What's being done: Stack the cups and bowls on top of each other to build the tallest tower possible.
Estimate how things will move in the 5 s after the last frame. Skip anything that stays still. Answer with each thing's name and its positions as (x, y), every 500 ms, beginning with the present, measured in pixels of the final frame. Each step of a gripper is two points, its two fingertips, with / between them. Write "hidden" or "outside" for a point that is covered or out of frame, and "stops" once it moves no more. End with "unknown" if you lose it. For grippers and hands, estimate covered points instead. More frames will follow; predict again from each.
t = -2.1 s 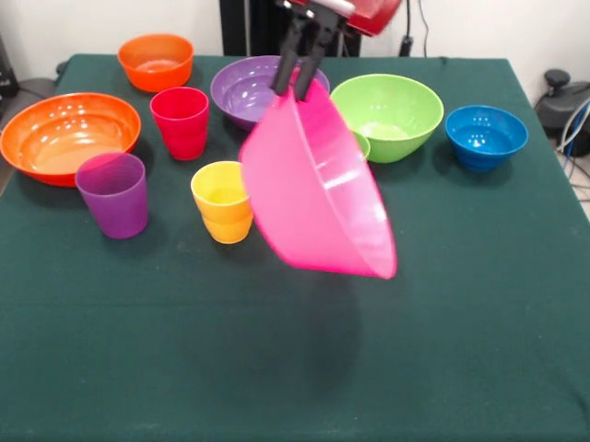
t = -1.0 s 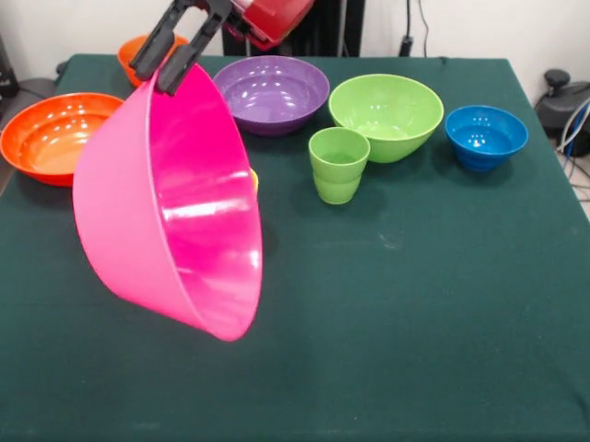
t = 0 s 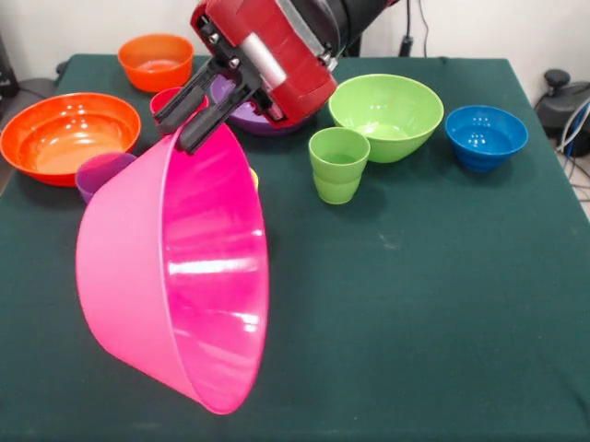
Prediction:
large pink bowl: (176, 268) (147, 250) (139, 217) (176, 236) (173, 239) (149, 221) (113, 221) (120, 245) (139, 278) (133, 289) (131, 292)
gripper: (179, 137)/(179, 137) (157, 119)/(157, 119) (163, 81)/(163, 81) (205, 106)/(205, 106) (209, 125)/(209, 125) (191, 95)/(191, 95) (144, 87)/(144, 87) (148, 113)/(148, 113) (169, 160)/(169, 160) (160, 178)/(160, 178) (157, 179)/(157, 179)

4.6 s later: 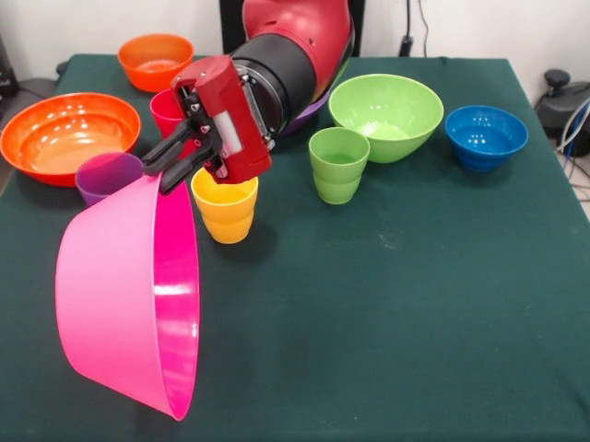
large pink bowl: (132, 293) (130, 291) (132, 290) (142, 290) (154, 294) (156, 293) (155, 291) (152, 289) (162, 287) (229, 286) (221, 273)
green cup: (338, 165) (338, 165) (338, 165) (338, 165) (338, 165) (338, 165) (338, 165) (338, 165) (346, 167) (363, 172) (367, 174)
gripper: (159, 180)/(159, 180) (158, 176)/(158, 176) (160, 175)/(160, 175) (172, 179)/(172, 179) (180, 187)/(180, 187) (185, 188)/(185, 188) (179, 186)/(179, 186) (171, 184)/(171, 184) (190, 182)/(190, 182) (240, 179)/(240, 179) (252, 163)/(252, 163)

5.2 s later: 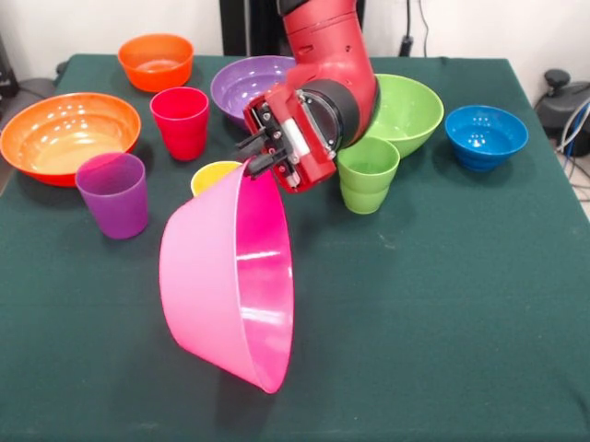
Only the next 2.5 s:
large pink bowl: (229, 275) (212, 283) (178, 264) (94, 230) (68, 230) (44, 242)
gripper: (248, 163)/(248, 163) (223, 179)/(223, 179) (182, 172)/(182, 172) (102, 134)/(102, 134) (79, 131)/(79, 131) (51, 150)/(51, 150)

